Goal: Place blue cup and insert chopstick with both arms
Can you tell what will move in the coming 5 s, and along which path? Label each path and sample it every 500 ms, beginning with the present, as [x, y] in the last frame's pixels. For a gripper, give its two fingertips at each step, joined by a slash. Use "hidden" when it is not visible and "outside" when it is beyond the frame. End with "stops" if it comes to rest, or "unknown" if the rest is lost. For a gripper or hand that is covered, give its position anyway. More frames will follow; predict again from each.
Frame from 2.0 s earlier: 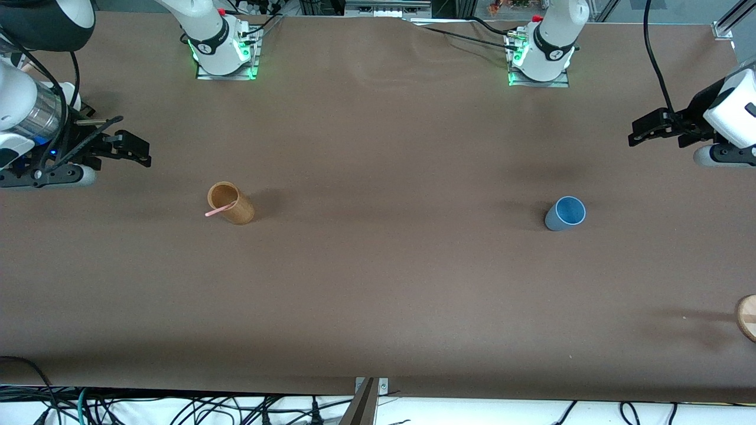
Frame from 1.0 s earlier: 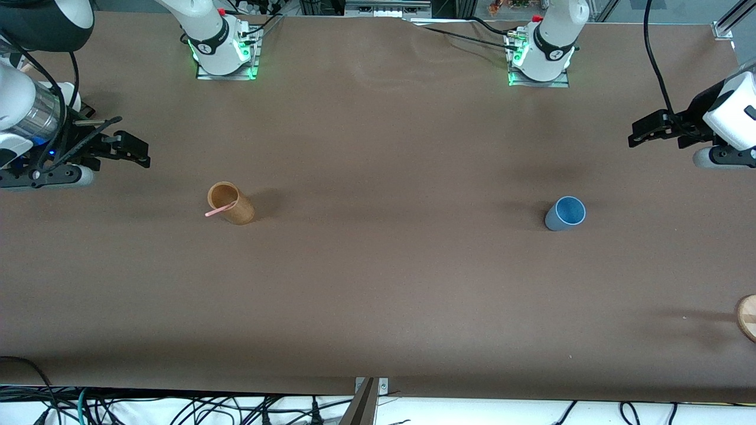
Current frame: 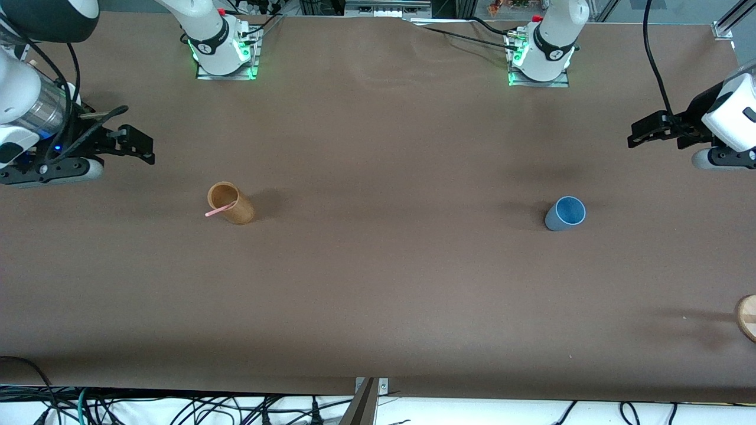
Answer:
pink chopstick: [221, 209] [221, 209] [221, 209] [221, 209] [221, 209] [221, 209] [221, 209] [220, 207] [218, 204] [216, 201] [202, 191]
robot's left gripper: [630, 143]/[676, 144] [628, 145]/[673, 146] [616, 159]/[658, 160] [604, 193]/[642, 192] [575, 212]/[610, 212] [550, 213]/[586, 213] [541, 210]/[575, 210] [535, 207]/[567, 207] [534, 210]/[566, 210] [534, 213]/[557, 212] [544, 213]/[547, 213]
robot's right gripper: [105, 166]/[151, 161] [118, 170]/[164, 162] [128, 178]/[172, 170] [139, 184]/[182, 177] [154, 195]/[194, 188] [170, 202]/[207, 195] [183, 215]/[218, 208] [200, 222]/[223, 217] [210, 221]/[216, 220] [213, 221]/[215, 221] [186, 208]/[188, 208]

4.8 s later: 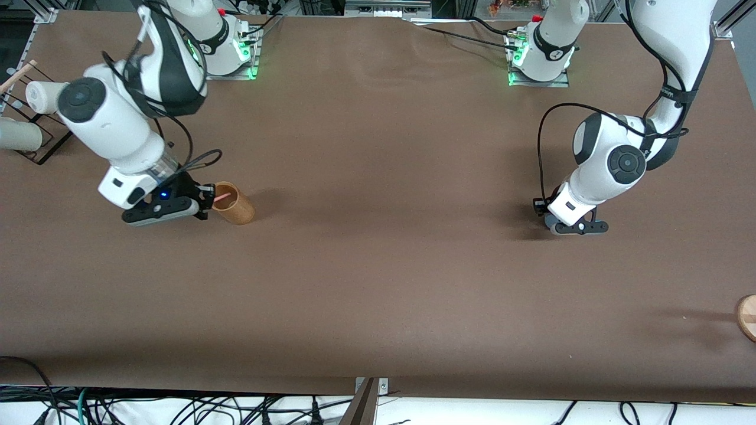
blue cup: [565, 214] [556, 216] hidden [398, 210] [395, 211] hidden hidden [387, 211] stops
pink chopstick: [215, 199] [187, 181] [172, 172] [172, 172] [173, 173] [177, 172] [208, 173] [277, 193] [346, 208] [376, 214] [383, 218]
robot's left gripper: [539, 213]/[550, 213] [546, 214]/[548, 214] [503, 213]/[505, 213] [403, 206]/[405, 206] [375, 212]/[377, 212] [368, 214]/[384, 213] [353, 210]/[386, 205] [426, 226]/[463, 223] [552, 240]/[592, 238] [636, 233]/[680, 237] [675, 189]/[727, 192]
robot's right gripper: [202, 217]/[205, 216] [164, 197]/[168, 197] [152, 193]/[155, 192] [154, 195]/[157, 195] [155, 196]/[159, 195] [160, 196]/[163, 195] [185, 194]/[188, 194] [257, 211]/[260, 211] [332, 230]/[335, 230] [354, 228]/[357, 228] [350, 229]/[365, 231]

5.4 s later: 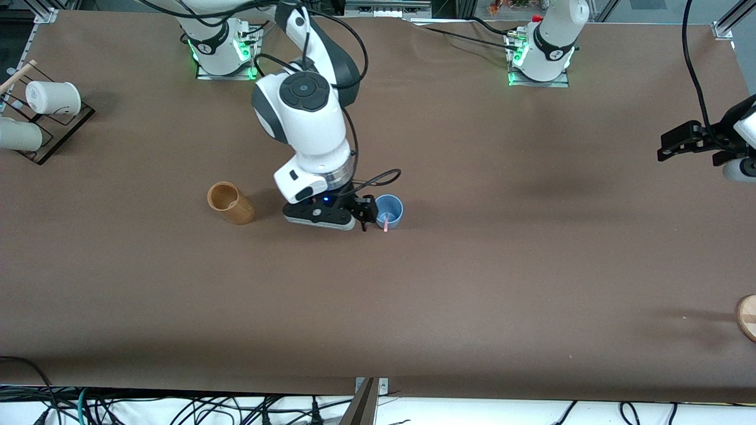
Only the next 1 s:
robot's right gripper: [327, 222]/[364, 228] [232, 222]/[276, 225] [156, 197]/[200, 195]

